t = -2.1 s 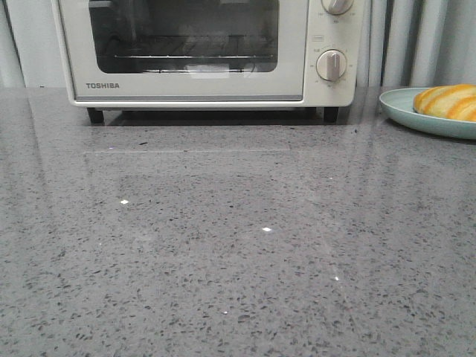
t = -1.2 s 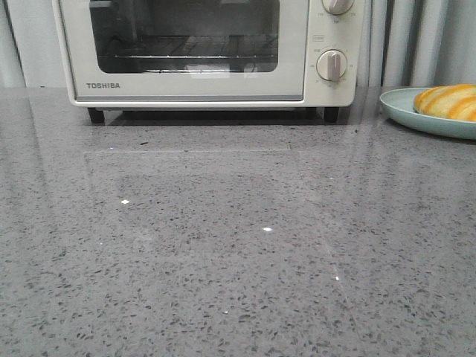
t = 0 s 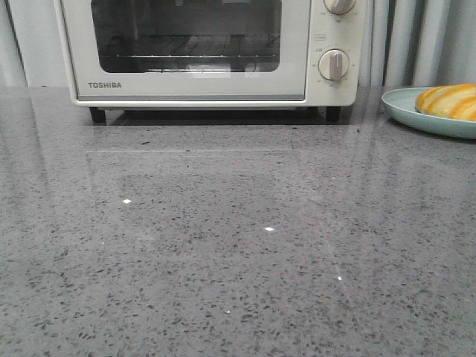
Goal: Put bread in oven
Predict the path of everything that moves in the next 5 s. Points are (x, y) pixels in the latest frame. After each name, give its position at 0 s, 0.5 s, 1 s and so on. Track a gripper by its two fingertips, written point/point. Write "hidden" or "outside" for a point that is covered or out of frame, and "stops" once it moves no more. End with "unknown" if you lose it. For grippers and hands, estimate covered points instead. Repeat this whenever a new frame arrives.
white toaster oven door with glass window: (185, 43) (185, 43) (185, 43) (185, 43) (179, 73) (170, 123) (170, 128) stops
left gripper: outside outside outside outside outside (141, 95)/(129, 149) (136, 73)/(126, 131) outside outside outside outside

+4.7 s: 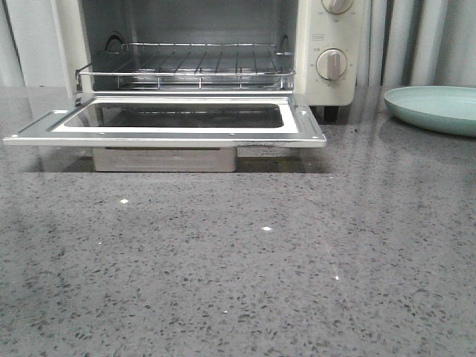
golden croissant bread: hidden hidden hidden (187, 31) (190, 32) (198, 42) stops
right gripper: outside outside outside (213, 55)/(193, 40) (206, 29)/(189, 28) (205, 1)/(187, 19) outside outside outside outside outside

